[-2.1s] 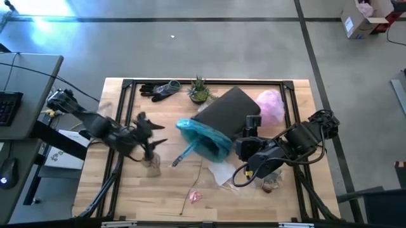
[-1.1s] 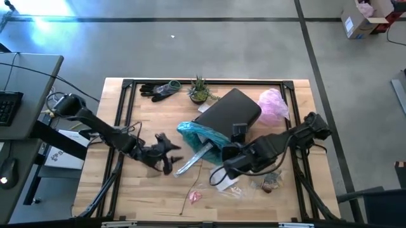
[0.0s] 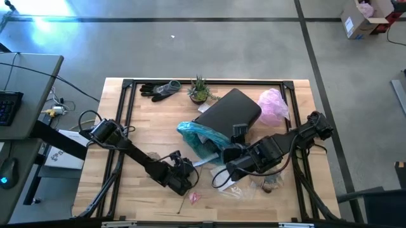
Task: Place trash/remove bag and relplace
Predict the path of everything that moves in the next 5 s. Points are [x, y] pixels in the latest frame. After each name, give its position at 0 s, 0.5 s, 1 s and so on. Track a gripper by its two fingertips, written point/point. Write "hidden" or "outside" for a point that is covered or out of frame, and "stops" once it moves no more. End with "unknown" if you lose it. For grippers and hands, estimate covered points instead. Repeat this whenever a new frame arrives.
black trash bin with blue liner: [222, 125] [223, 124] [224, 123] [227, 123] [227, 122] [227, 121] [228, 120] [228, 118] [229, 114] [226, 113] [208, 130]
long narrow plastic wrapper: [197, 163] hidden hidden hidden hidden [206, 143] [205, 142] [202, 141] [204, 141] [207, 141] [193, 157]
pink plastic bag: [273, 107] [273, 107] [273, 107] [275, 106] [275, 106] [275, 106] [275, 105] [276, 104] [277, 101] [275, 97] [275, 97]
robot's left gripper: [189, 165]/[189, 166] [195, 151]/[195, 151] [211, 135]/[211, 135] [210, 137]/[211, 140] [203, 135]/[206, 142] [196, 126]/[199, 134] [166, 116]/[170, 123] [163, 129]/[168, 136] stops
robot's right gripper: [227, 148]/[227, 141] [227, 149]/[227, 142] [227, 149]/[227, 142] [227, 150]/[227, 142] [229, 149]/[229, 142] [221, 154]/[222, 147] [212, 146]/[213, 140] [218, 133]/[220, 128] [219, 125]/[220, 123] [220, 125]/[220, 125] [214, 126]/[214, 126]

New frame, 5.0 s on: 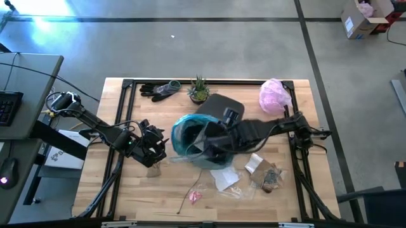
long narrow plastic wrapper: [193, 157] [193, 155] [183, 186] stops
robot's left gripper: [165, 131]/[169, 138] [164, 129]/[168, 137] [160, 128]/[164, 136] [160, 129]/[164, 137] [161, 129]/[164, 137] [161, 129]/[164, 137] [159, 145]/[160, 153] [151, 160]/[151, 168] [154, 169]/[153, 177] [155, 178]/[155, 179] [154, 165]/[154, 165]
robot's right gripper: [214, 126]/[214, 126] [217, 122]/[217, 122] [220, 113]/[220, 113] [223, 106]/[223, 106] [224, 110]/[225, 109] [224, 109]/[227, 105] [228, 121]/[231, 115] [234, 144]/[236, 137] [237, 147]/[240, 140] [236, 149]/[239, 142] [235, 150]/[238, 143]

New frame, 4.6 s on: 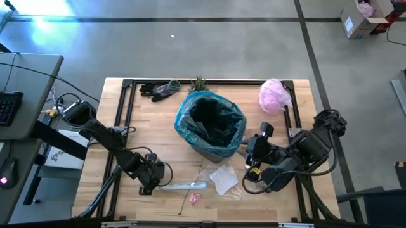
crumpled grey-brown napkin: hidden hidden hidden hidden hidden [171, 165] [187, 140] [210, 110] [210, 122] [209, 126] [209, 126]
robot's left gripper: [156, 178]/[155, 178] [152, 161]/[152, 162] [153, 154]/[154, 163] [153, 156]/[155, 165] [157, 162]/[157, 162] [172, 165]/[172, 165] [181, 113]/[181, 113] [211, 104]/[211, 105] [212, 103]/[211, 113] [189, 120]/[187, 131] [172, 157]/[169, 168]
robot's right gripper: [236, 150]/[238, 143] [235, 150]/[238, 143] [235, 150]/[238, 143] [235, 150]/[238, 143] [235, 150]/[238, 143] [235, 150]/[238, 143] [235, 149]/[238, 143] [236, 152]/[239, 145] [238, 155]/[241, 148] [239, 171]/[241, 163] [234, 183]/[236, 176]

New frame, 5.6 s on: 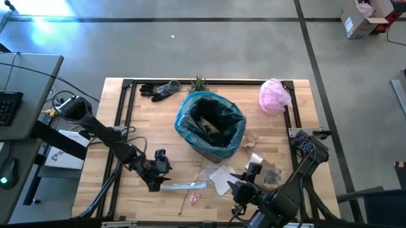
long narrow plastic wrapper: [182, 186] [183, 184] [184, 183] [183, 176] [182, 163] [184, 150] [199, 139] [213, 128] [221, 122] stops
robot's left gripper: [172, 170]/[171, 179] [176, 180]/[175, 189] [177, 176]/[177, 185] [178, 177]/[178, 177] [181, 176]/[181, 176] [183, 136]/[183, 136] [215, 109]/[215, 109] [221, 114]/[221, 115] [221, 111]/[221, 118] [202, 110]/[201, 119] [177, 130]/[176, 138]
robot's right gripper: [228, 180]/[230, 173] [226, 176]/[228, 170] [226, 176]/[229, 170] [226, 176]/[228, 169] [226, 175]/[228, 169] [225, 174]/[228, 168] [225, 173]/[227, 167] [225, 174]/[228, 168] [225, 174]/[228, 167] [229, 181]/[231, 175] [224, 186]/[226, 181]

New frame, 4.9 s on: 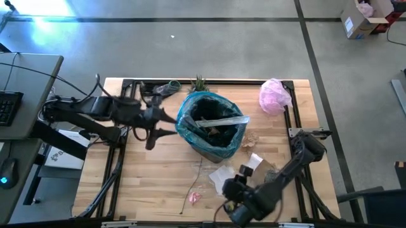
black trash bin with blue liner: [211, 127] [211, 127] [212, 120] [213, 120] stops
long narrow plastic wrapper: [221, 122] [221, 122] [222, 114] [223, 113] [224, 111] stops
crumpled grey-brown napkin: [209, 126] [209, 126] [210, 121] [211, 121] [213, 120] [214, 120] hidden hidden hidden hidden hidden
small clear plastic scrap: [206, 169] [206, 169] [206, 169] [206, 169] [206, 169] [206, 169] [210, 140] [213, 112] [214, 101] [209, 113] [208, 117]
robot's left gripper: [179, 125]/[178, 133] [177, 144]/[177, 151] [178, 151]/[178, 157] [178, 150]/[178, 157] [180, 150]/[180, 157] [180, 150]/[180, 156] [180, 149]/[180, 156] [180, 150]/[180, 157] [180, 152]/[180, 159] [180, 155]/[181, 162] [182, 158]/[183, 164]
robot's right gripper: [227, 186]/[229, 180] [210, 179]/[212, 174] [204, 174]/[206, 169] [205, 170]/[207, 166] [205, 171]/[205, 171] [196, 171]/[196, 171] [191, 159]/[191, 159] [214, 110]/[214, 110] [222, 104]/[222, 104] [221, 107]/[224, 102] [216, 127]/[219, 120]

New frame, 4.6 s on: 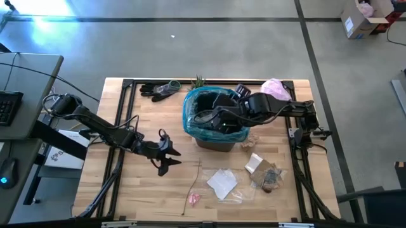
clear plastic bag with white paper: [223, 186] [223, 186] [223, 186] [223, 186] [223, 186] [223, 186] [222, 186] [221, 187] [217, 190] stops
robot's left gripper: [181, 156]/[181, 163] [184, 160]/[185, 166] [189, 166]/[190, 172] [191, 166]/[191, 172] [191, 165]/[191, 172] [192, 163]/[192, 169] [192, 163]/[192, 169] [192, 163]/[192, 169] [192, 162]/[192, 168] [192, 162]/[192, 168] [192, 166]/[191, 172]
robot's right gripper: [220, 109]/[224, 102] [217, 134]/[219, 126] [217, 166]/[219, 158] [214, 171]/[217, 165] [231, 161]/[235, 156] [232, 178]/[235, 174] [232, 179]/[236, 175] [227, 185]/[229, 182] [223, 186]/[223, 186] [223, 190]/[224, 187] [223, 190]/[224, 187]

